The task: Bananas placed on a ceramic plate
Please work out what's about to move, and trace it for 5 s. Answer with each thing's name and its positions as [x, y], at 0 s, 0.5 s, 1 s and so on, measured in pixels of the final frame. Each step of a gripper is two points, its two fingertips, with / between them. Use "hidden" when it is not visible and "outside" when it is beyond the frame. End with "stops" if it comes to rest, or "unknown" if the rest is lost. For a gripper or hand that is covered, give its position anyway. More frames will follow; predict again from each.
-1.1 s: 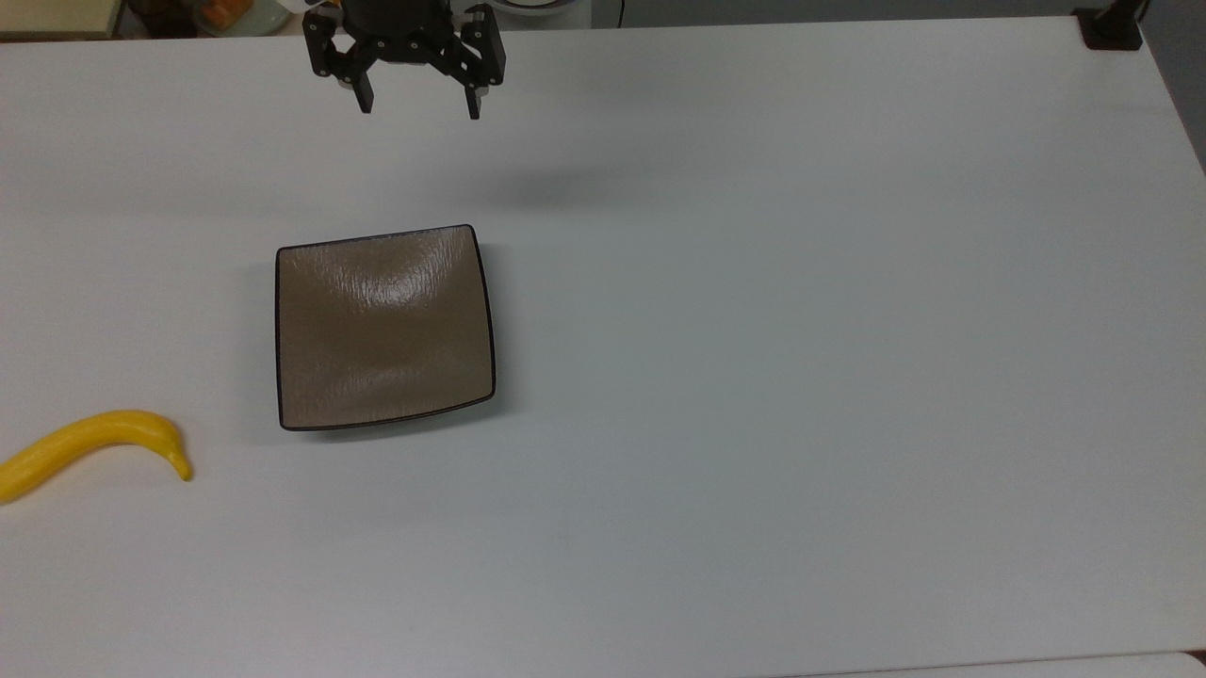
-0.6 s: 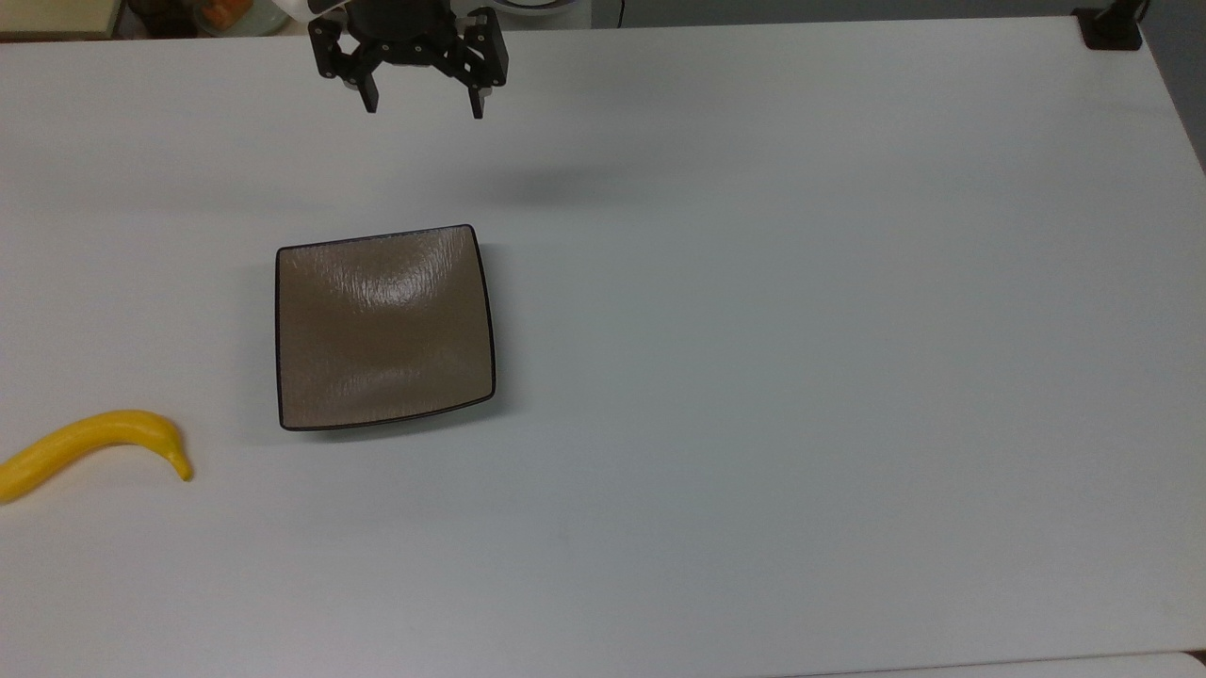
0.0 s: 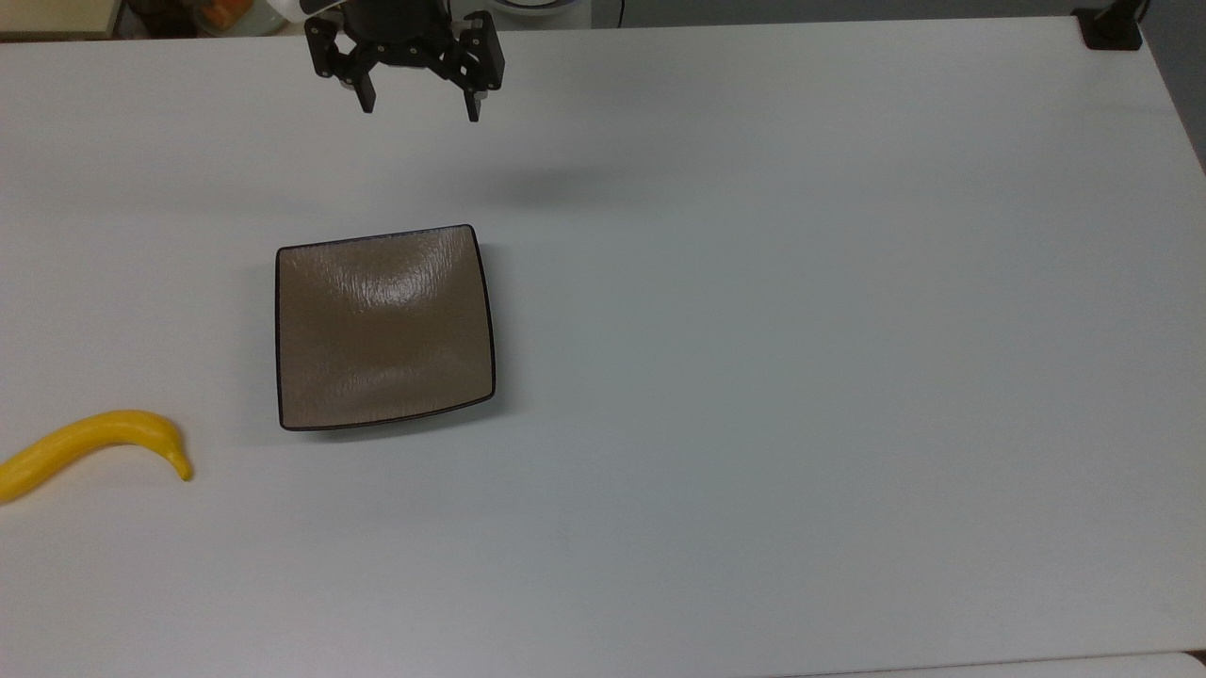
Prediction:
yellow banana: [89, 441] [89, 441] [89, 441] [89, 441] [89, 441] [89, 441] [89, 443] [77, 430] [94, 376] [238, 302] [361, 286]
gripper: [374, 105]/[470, 113] [302, 148]/[393, 173] [187, 242]/[259, 284] [89, 302]/[136, 355] [71, 364]/[104, 421] [87, 406]/[118, 461] [93, 429]/[110, 454] [62, 430]/[75, 448] [83, 372]/[99, 390] [228, 292]/[250, 306] [351, 266]/[388, 282]

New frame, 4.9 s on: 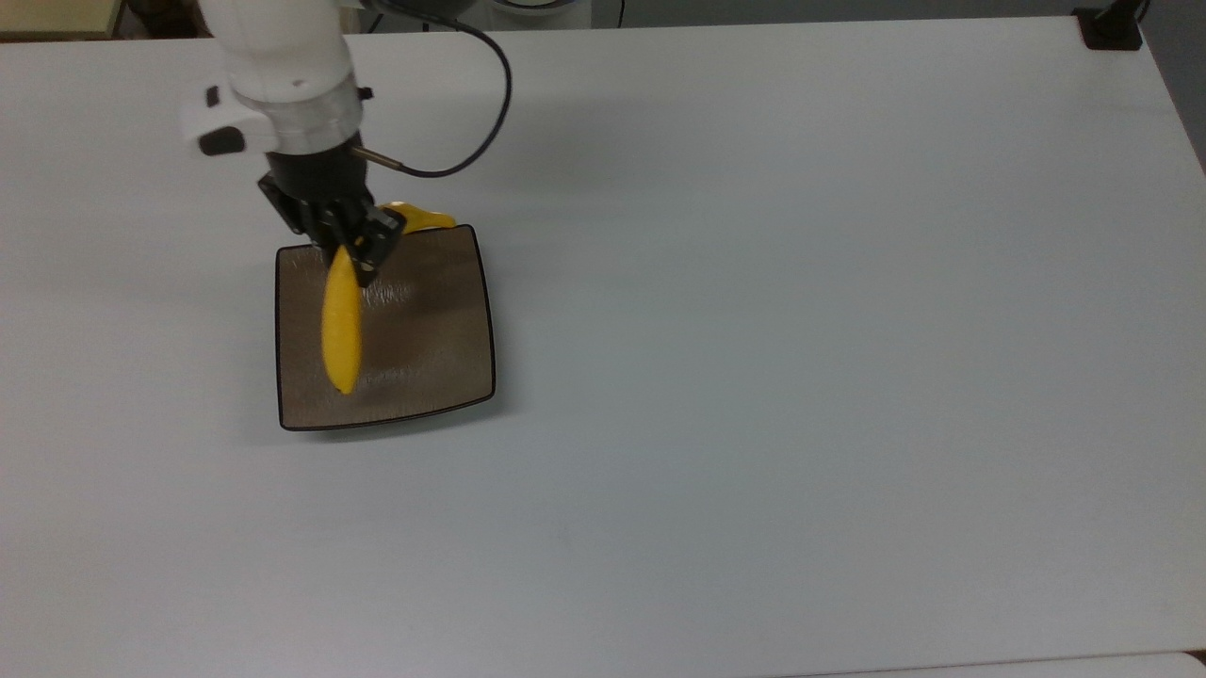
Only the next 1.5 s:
yellow banana: [354, 275] [378, 315] [394, 316] [401, 315]
gripper: [336, 268]/[361, 279] [331, 240]/[407, 272] [362, 174]/[452, 188] [421, 136]/[516, 140]

